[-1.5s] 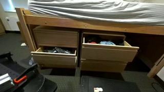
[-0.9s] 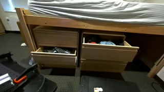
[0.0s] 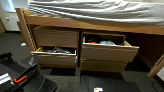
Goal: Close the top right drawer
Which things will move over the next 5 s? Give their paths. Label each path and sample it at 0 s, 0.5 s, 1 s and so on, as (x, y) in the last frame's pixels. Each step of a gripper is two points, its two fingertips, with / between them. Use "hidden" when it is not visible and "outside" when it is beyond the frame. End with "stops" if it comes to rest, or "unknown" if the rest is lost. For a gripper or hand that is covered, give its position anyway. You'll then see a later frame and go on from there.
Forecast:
gripper: outside outside outside outside outside/(55, 6) outside/(53, 6) outside/(54, 4) (72, 7)/(66, 16) (80, 26)/(75, 31) (78, 29)/(77, 33) (86, 30)/(87, 34)

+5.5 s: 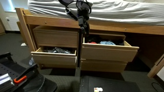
wooden drawer with red and blue clothes: (108, 50) (108, 50) (108, 50) (108, 50) (108, 50) (108, 50) (108, 49) (108, 48) (107, 48) (107, 47) (105, 45)
gripper: (84, 34)/(88, 36) (81, 38)/(86, 41) (80, 50)/(86, 53) (84, 48)/(88, 51) (92, 51)/(91, 53) (89, 54)/(89, 55) (90, 60)/(91, 58) (89, 51)/(88, 50) (88, 51)/(87, 49) (87, 51)/(87, 49) (82, 46)/(82, 43)

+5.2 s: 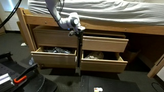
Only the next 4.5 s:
gripper: (82, 46)/(81, 43) (82, 46)/(82, 43) (84, 45)/(84, 41) (88, 46)/(90, 41) (88, 45)/(88, 40) (88, 45)/(87, 40) (84, 42)/(81, 37) (87, 44)/(84, 39) (89, 45)/(87, 40) (84, 43)/(83, 39)

